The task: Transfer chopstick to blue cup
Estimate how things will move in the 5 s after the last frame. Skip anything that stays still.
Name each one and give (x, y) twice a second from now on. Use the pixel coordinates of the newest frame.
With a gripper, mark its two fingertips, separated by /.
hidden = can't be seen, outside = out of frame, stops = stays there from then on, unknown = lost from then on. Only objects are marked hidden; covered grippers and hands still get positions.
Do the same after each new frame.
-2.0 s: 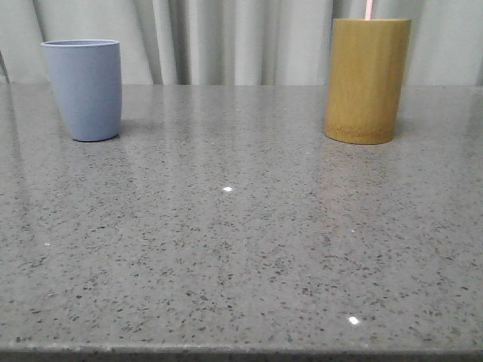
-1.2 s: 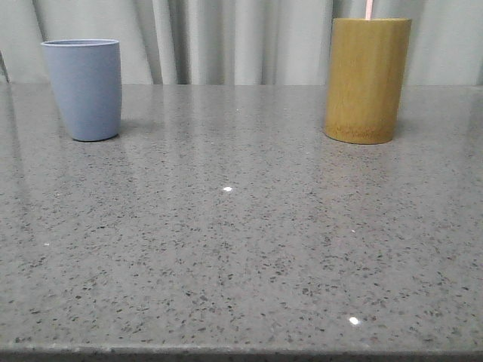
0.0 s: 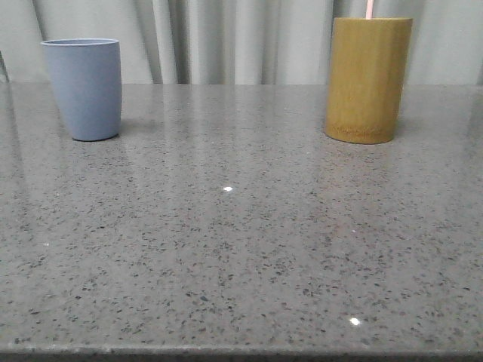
blue cup: (86, 89) (86, 89) (86, 89) (86, 89) (86, 89) (121, 69) (209, 86) (219, 88) stops
left gripper: outside outside outside outside (44, 63)/(73, 57) (79, 42)/(93, 40) (171, 61)/(185, 59) (178, 57)/(210, 55) outside outside outside

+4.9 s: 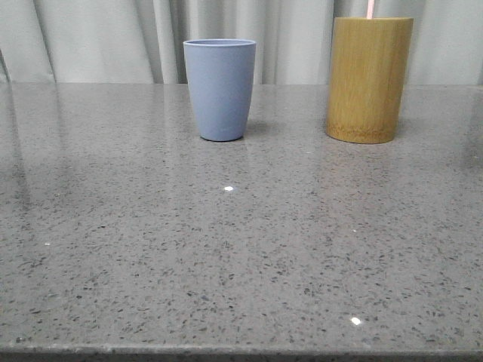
pink chopstick: (367, 38) (367, 38) (367, 38) (367, 38) (370, 24) (384, 10) hidden hidden (215, 17) (211, 30) (208, 36)

